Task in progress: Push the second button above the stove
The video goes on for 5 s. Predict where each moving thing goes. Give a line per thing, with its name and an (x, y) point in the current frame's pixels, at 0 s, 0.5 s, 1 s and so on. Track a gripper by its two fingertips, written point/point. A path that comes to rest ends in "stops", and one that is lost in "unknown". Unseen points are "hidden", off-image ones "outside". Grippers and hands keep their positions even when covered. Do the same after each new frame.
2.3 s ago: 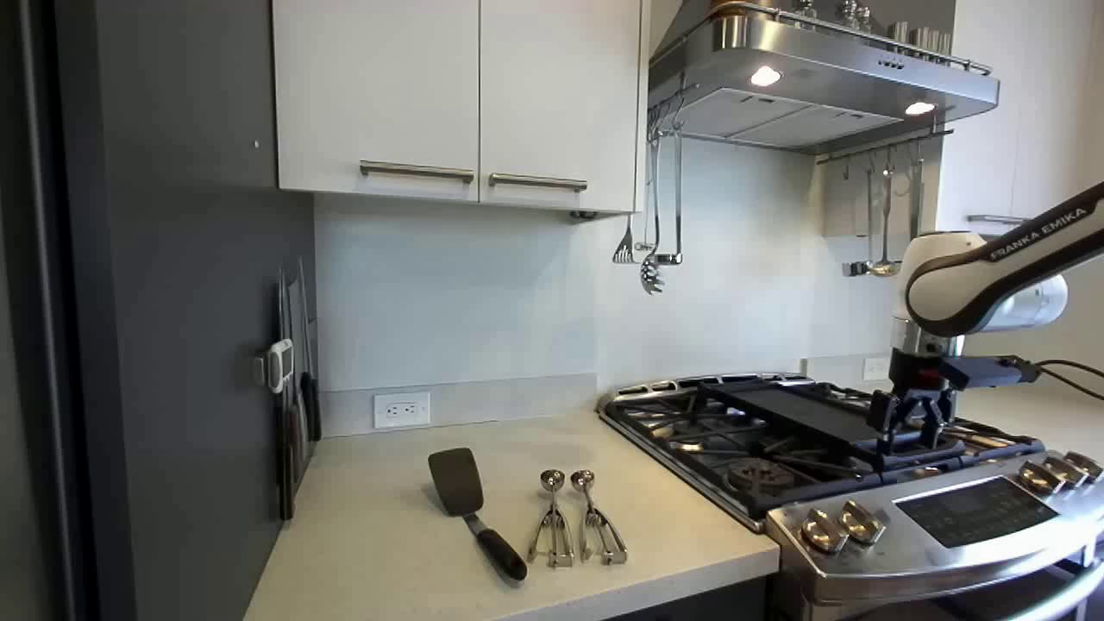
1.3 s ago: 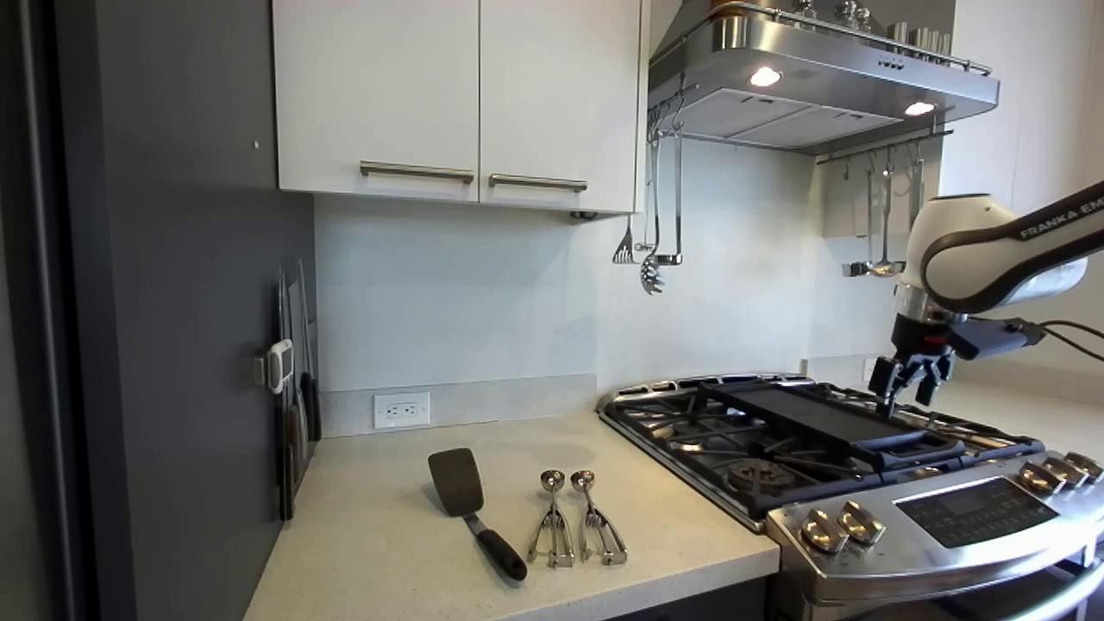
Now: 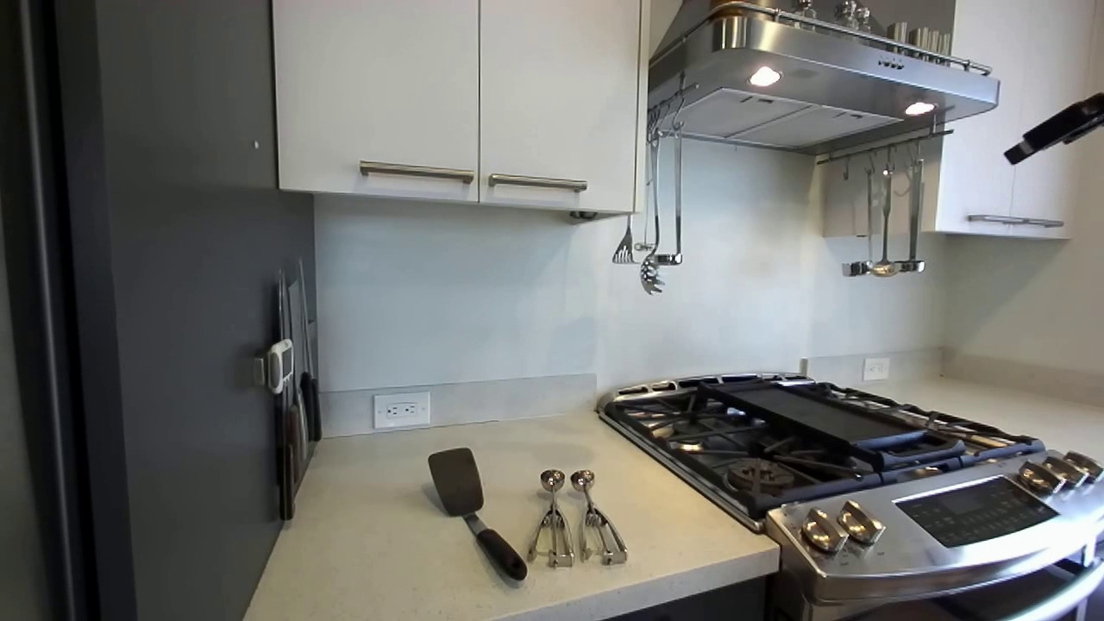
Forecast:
gripper: (1055, 141)/(1007, 161) (1085, 35)/(1036, 57) (1082, 23)/(1033, 44) (1056, 27)/(1013, 30) (1015, 21)/(986, 15) (971, 39)/(965, 37) (943, 53)/(942, 53) stops

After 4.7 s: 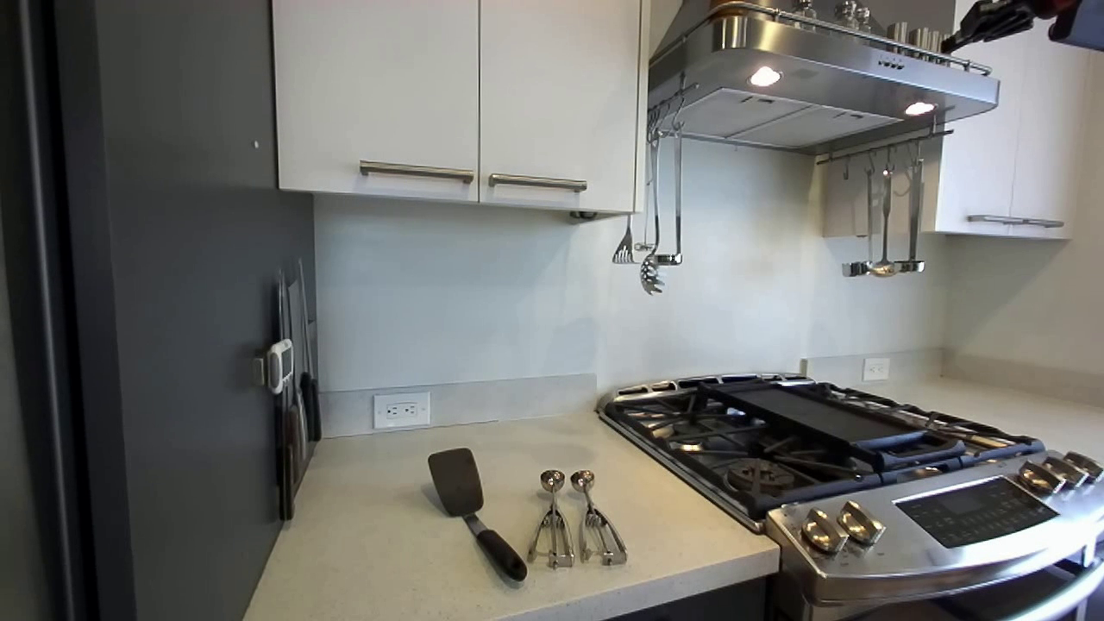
gripper: (944, 50)/(944, 50) (944, 50)/(944, 50) (944, 50)/(944, 50) (933, 53)/(933, 53) (917, 60)/(917, 60) (910, 59)/(910, 59) (904, 61)/(904, 61) (897, 60)/(897, 60) stops

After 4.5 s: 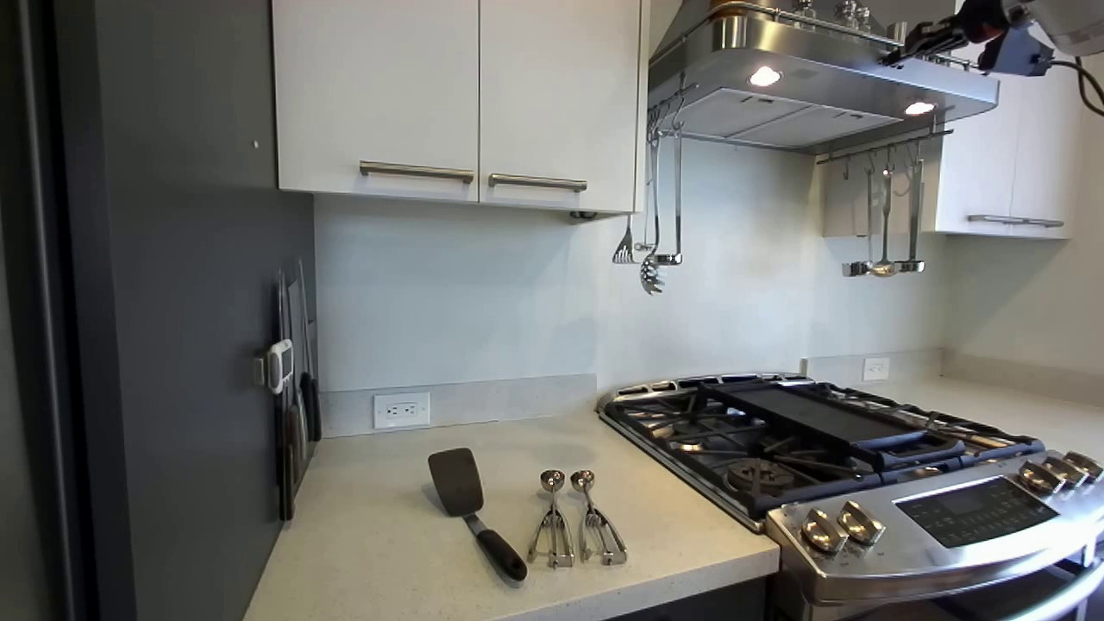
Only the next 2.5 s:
gripper: (891, 61)/(891, 61) (889, 63)/(888, 63) (889, 62)/(889, 62) (899, 66)/(899, 66) (934, 95)/(931, 93) (966, 145)/(951, 134)

